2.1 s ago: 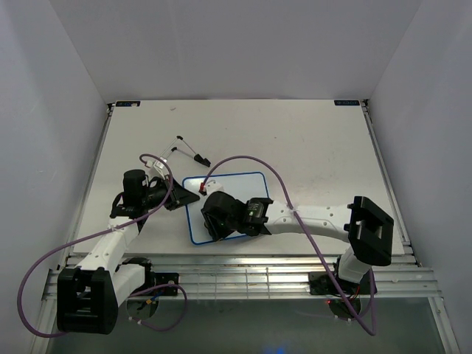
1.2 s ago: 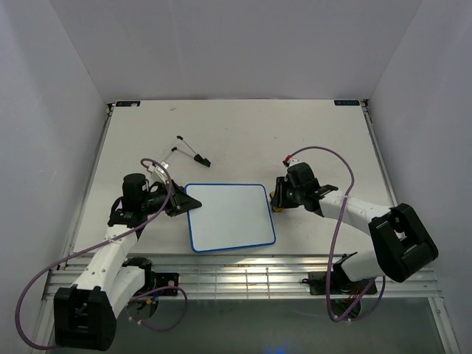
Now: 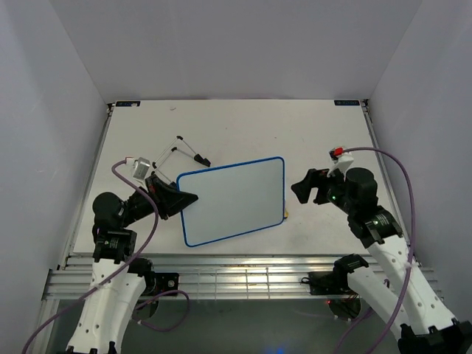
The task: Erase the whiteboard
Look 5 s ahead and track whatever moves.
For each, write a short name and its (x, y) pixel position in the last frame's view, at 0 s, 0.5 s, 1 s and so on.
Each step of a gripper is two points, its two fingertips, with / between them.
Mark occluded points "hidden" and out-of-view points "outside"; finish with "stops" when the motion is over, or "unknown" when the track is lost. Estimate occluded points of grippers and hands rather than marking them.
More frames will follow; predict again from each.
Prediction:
blue-framed whiteboard: (232, 201) (235, 212) (235, 217) (236, 217) (237, 214) (236, 208) (236, 203) (237, 203) (228, 196) (201, 167) (164, 133)
robot's left gripper: (197, 194)/(197, 194) (199, 195)/(199, 196) (201, 197)/(201, 197) (201, 196)/(201, 196) (200, 194)/(200, 194) (197, 168)/(197, 184) (197, 169)/(199, 177) (197, 182)/(197, 185) (194, 180)/(194, 180) (174, 157)/(174, 157) (144, 127)/(144, 127)
robot's right gripper: (292, 186)/(312, 183) (285, 206)/(300, 196) (313, 179)/(338, 174) (293, 208)/(305, 190) (283, 215)/(285, 206) (281, 207)/(281, 206) (281, 199)/(281, 198) (283, 196)/(283, 196) (284, 176)/(290, 170) (299, 168)/(317, 161) (300, 185)/(318, 175)

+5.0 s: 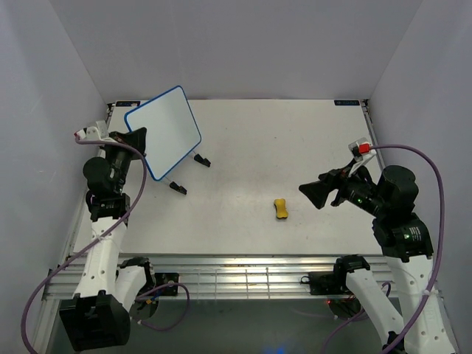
blue-framed whiteboard: (164, 133) (167, 124) (172, 135) (177, 143) (174, 144) (155, 139) (153, 140) (152, 146) (153, 150) (153, 155) (155, 154)
wire easel stand with black feet: (178, 164) (178, 164) (178, 164) (178, 164) (174, 165) (160, 171) (160, 171) (160, 171) (160, 171) (161, 170) (163, 169)
robot's left gripper: (144, 127)/(144, 127) (146, 115)/(146, 115) (152, 126)/(152, 126) (155, 137)/(155, 137) (152, 143)/(152, 143) (140, 144)/(140, 144) (139, 142)/(139, 142) (138, 158)/(138, 158) (142, 166)/(144, 165) (145, 174)/(149, 171) (152, 172)/(153, 171)
robot's right gripper: (300, 185)/(318, 175) (298, 193)/(315, 181) (296, 196)/(312, 183) (296, 197)/(311, 183) (295, 200)/(310, 185) (294, 201)/(309, 186) (294, 202)/(309, 186) (294, 205)/(308, 187) stops

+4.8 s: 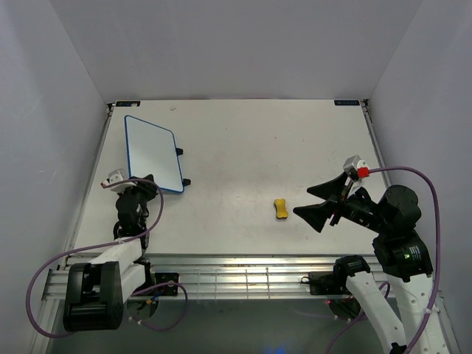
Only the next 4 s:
robot's left gripper: (146, 176)/(150, 174) (152, 173)/(152, 172) (152, 176)/(152, 175) (151, 181)/(151, 181) (149, 194)/(157, 187) (141, 203)/(155, 187) (139, 198)/(154, 181) (123, 180)/(150, 175) (112, 191)/(141, 185)
robot's right gripper: (294, 208)/(306, 189) (294, 208)/(306, 189) (294, 208)/(306, 189) (294, 207)/(306, 188) (293, 208)/(305, 189) (291, 206)/(303, 189) (292, 194)/(308, 183) (321, 185)/(347, 184) (331, 190)/(360, 189)

